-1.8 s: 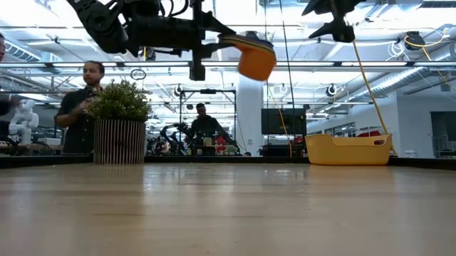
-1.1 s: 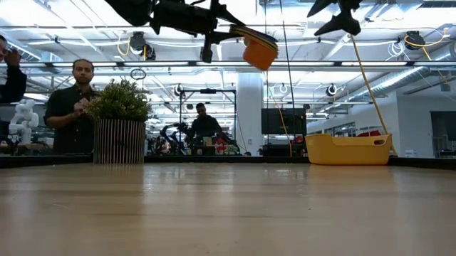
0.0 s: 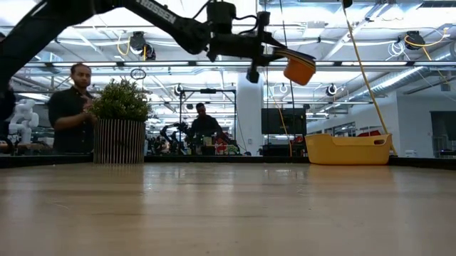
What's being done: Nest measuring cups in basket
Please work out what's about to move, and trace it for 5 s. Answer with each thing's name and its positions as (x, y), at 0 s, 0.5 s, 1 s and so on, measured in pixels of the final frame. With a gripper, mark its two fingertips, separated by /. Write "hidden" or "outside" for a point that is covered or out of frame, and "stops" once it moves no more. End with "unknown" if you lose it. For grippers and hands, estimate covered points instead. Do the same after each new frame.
stack of nested measuring cups: (299, 68) (302, 76) (305, 81) (308, 77) (307, 66) (309, 61) (317, 57) (321, 53) (321, 53) stops
robot's left gripper: (285, 53)/(286, 47) (300, 58)/(302, 52) (299, 63)/(302, 56) (304, 65)/(305, 58) (296, 50)/(295, 43) (298, 47)/(296, 41) (308, 42)/(307, 35) (310, 39)/(308, 32) stops
robot's right gripper: outside outside outside (313, 1)/(321, 18) (307, 18)/(314, 35) (304, 37)/(306, 55) (300, 39)/(303, 57) (303, 38)/(306, 55) (305, 39)/(308, 51) (307, 34)/(309, 49) (307, 39)/(309, 46)

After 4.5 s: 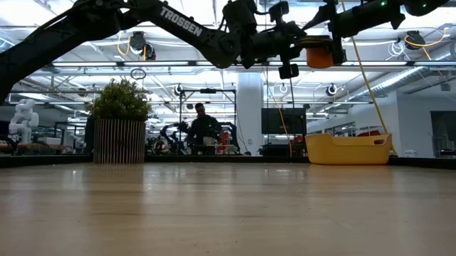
stack of nested measuring cups: (319, 52) (318, 50) (323, 46) (332, 48) (344, 53) (353, 67) (359, 96) (364, 124) (349, 109) (337, 99) (324, 90)
robot's left gripper: (311, 39)/(310, 31) (311, 38)/(310, 31) (316, 42)/(313, 27) (310, 43)/(305, 20) (281, 27)/(284, 8) (247, 14)/outside (245, 14)/outside (244, 17)/outside (246, 44)/(250, 28) (275, 65)/(278, 47) (285, 76)/(287, 58)
robot's right gripper: (307, 34)/(309, 49) (307, 39)/(309, 46) (311, 39)/(312, 45) (318, 31)/(319, 37) (325, 39)/(327, 44) (332, 57)/(335, 62) (341, 89)/(342, 95) (343, 110)/(344, 115) (332, 94)/(332, 99) (321, 84)/(321, 89) (302, 74)/(302, 80)

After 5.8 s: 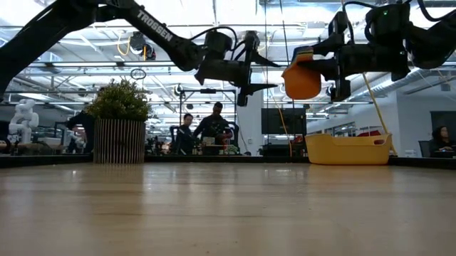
robot's left gripper: (279, 84)/(281, 66) (278, 89)/(282, 70) (287, 80)/(289, 55) (300, 76)/(303, 50) (298, 78)/(301, 52) (300, 81)/(304, 55) (302, 75)/(305, 58) (303, 71)/(305, 59) (305, 67)/(307, 54) (306, 63)/(306, 56) (303, 65)/(304, 58)
robot's right gripper: (298, 52)/(298, 59) (296, 56)/(296, 63) (299, 60)/(299, 67) (299, 60)/(299, 67) (299, 60)/(299, 66) (299, 60)/(299, 66) (299, 61)/(299, 68) (298, 60)/(298, 67) (297, 58)/(297, 65) (297, 58)/(297, 68) (297, 57)/(297, 71)

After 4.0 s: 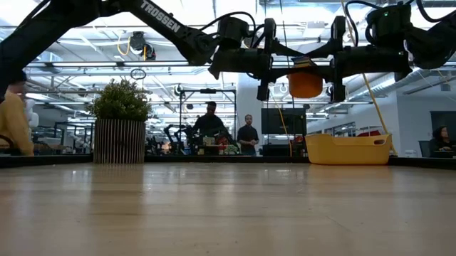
stack of nested measuring cups: (305, 78) (301, 80) (298, 82) (293, 82) (289, 81) (291, 81) (293, 83) (294, 84) (295, 85) (301, 89) (313, 87)
robot's left gripper: (305, 67)/(307, 54) (306, 63)/(306, 56) (303, 65)/(304, 58) (296, 69)/(296, 62) (295, 66)/(296, 59) (297, 66)/(297, 60) (299, 68)/(299, 60) (301, 67)/(302, 60) (301, 68)/(302, 59) (285, 87)/(288, 64) (274, 90)/(277, 71)
robot's right gripper: (297, 58)/(297, 65) (297, 58)/(297, 68) (297, 57)/(297, 71) (297, 61)/(299, 85) (296, 58)/(298, 81) (296, 55)/(297, 77) (295, 59)/(296, 73) (295, 61)/(295, 69) (295, 62)/(296, 69) (297, 70)/(297, 76) (304, 65)/(304, 71)

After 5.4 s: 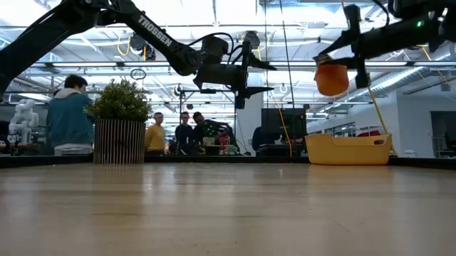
stack of nested measuring cups: (331, 76) (341, 64) (353, 83) (364, 109) (364, 122) (356, 128) (354, 134) (353, 140) (354, 141) (355, 143) (356, 145)
robot's left gripper: (275, 87)/(277, 69) (275, 86)/(277, 67) (278, 82)/(280, 63) (287, 75)/(288, 55) (291, 74)/(292, 53) (292, 65)/(292, 45) (292, 65)/(291, 45) (292, 66)/(291, 46) (297, 62)/(296, 42) stops
robot's right gripper: (320, 54)/(321, 60) (325, 40)/(326, 46) (330, 58)/(332, 64) (344, 87)/(345, 93) (336, 89)/(336, 94) (333, 106)/(334, 111) (332, 119)/(333, 124) (331, 125)/(332, 129) (333, 125)/(334, 130) (335, 129)/(335, 134) (336, 132)/(337, 141)

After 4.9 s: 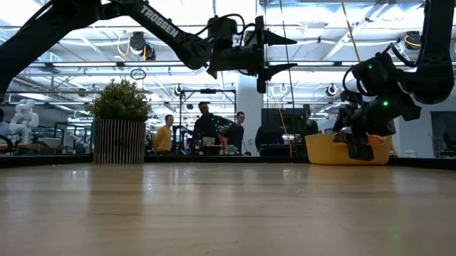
robot's left gripper: (298, 62)/(297, 41) (298, 61)/(298, 40) (299, 61)/(298, 40) (299, 61)/(298, 40) (299, 56)/(298, 35) (300, 54)/(298, 34) (300, 52)/(297, 31) (300, 48)/(296, 27) (299, 47)/(296, 26) (299, 47)/(296, 26) (299, 41)/(295, 20)
robot's right gripper: (336, 132)/(337, 140) (336, 132)/(336, 144) (334, 128)/(333, 144) (329, 127)/(328, 142) (325, 126)/(324, 141) (323, 125)/(322, 140) (327, 125)/(327, 140) (333, 124)/(336, 139) (339, 126)/(344, 141) (340, 127)/(347, 143) (336, 119)/(344, 136)

